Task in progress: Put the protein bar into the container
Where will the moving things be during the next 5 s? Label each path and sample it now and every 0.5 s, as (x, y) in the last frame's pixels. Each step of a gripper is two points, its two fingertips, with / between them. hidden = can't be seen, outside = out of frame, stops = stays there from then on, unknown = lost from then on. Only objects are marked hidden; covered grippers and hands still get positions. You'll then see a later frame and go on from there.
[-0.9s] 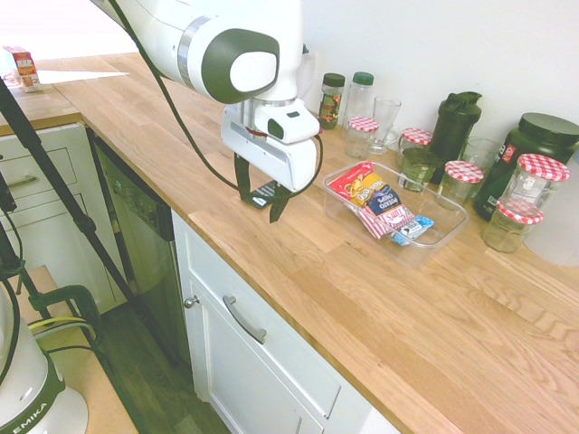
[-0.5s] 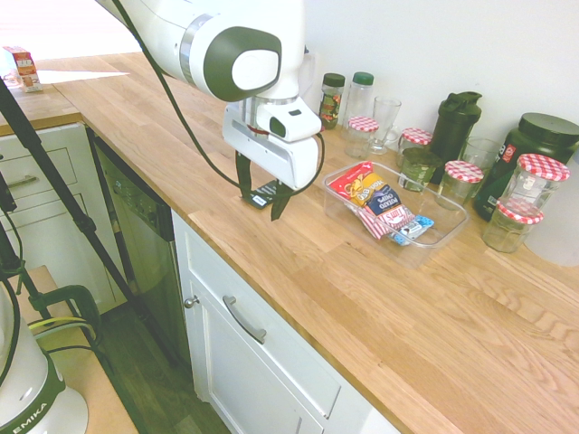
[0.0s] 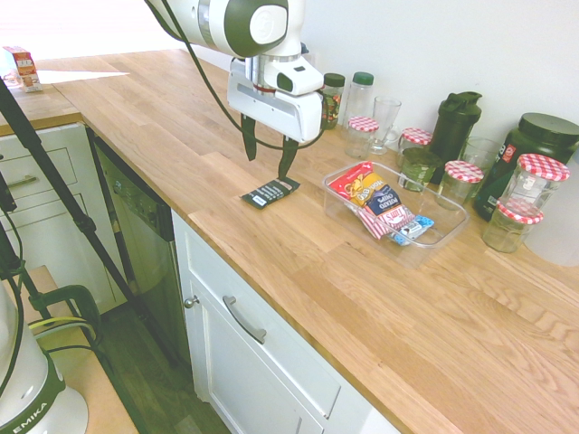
black protein bar: (271, 192) (271, 192) (271, 192) (271, 192) (271, 192) (271, 192) (278, 188) (310, 185) (350, 184) (376, 190) (393, 201)
gripper: (283, 177)/(255, 159) (281, 171)/(256, 157) (287, 188)/(263, 174) (292, 195)/(269, 180) (292, 196)/(269, 180) (288, 193)/(271, 182) (293, 193)/(281, 185) (324, 154)/(308, 147) (373, 171)/(355, 162) (402, 191)/(383, 181) (419, 199)/(400, 189)

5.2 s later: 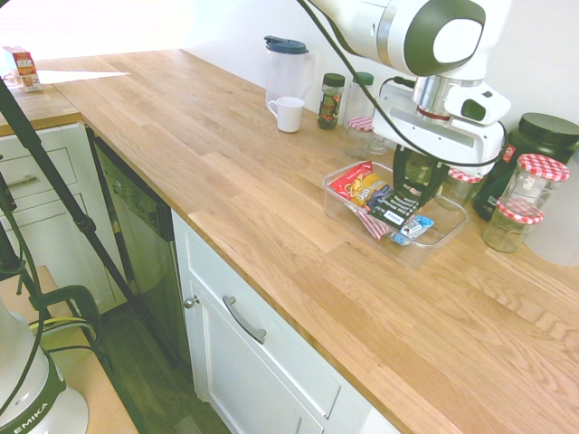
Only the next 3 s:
black protein bar: (400, 205) (410, 217) (414, 219) (416, 222) (417, 225) (418, 229) (418, 231)
gripper: (421, 204)/(402, 194) (428, 214)/(410, 203) (428, 220)/(410, 209) (431, 222)/(413, 212) (432, 226)/(414, 216) (430, 231)/(413, 222) (430, 232)/(413, 222)

